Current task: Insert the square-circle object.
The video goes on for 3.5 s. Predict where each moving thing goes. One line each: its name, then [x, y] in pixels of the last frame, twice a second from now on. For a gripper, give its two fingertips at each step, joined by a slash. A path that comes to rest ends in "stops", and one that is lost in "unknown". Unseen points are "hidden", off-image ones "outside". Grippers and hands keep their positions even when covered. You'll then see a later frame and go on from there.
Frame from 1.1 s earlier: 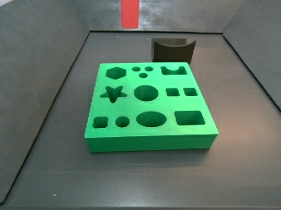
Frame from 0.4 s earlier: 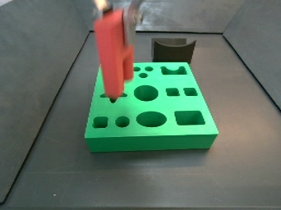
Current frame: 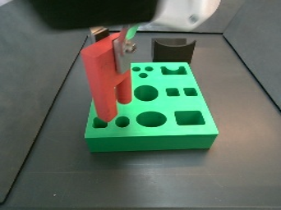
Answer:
red square-circle peg: [108, 75] [98, 78] [103, 84] [108, 90] [103, 96] [106, 106] [107, 115] [108, 117]
gripper: [125, 69]/[103, 60] [113, 76]/[98, 63] [111, 86]/[106, 69] [111, 95]/[112, 79] [105, 102]/[107, 85] [113, 109]/[114, 93] [111, 120]/[112, 104] [113, 120]/[114, 104]

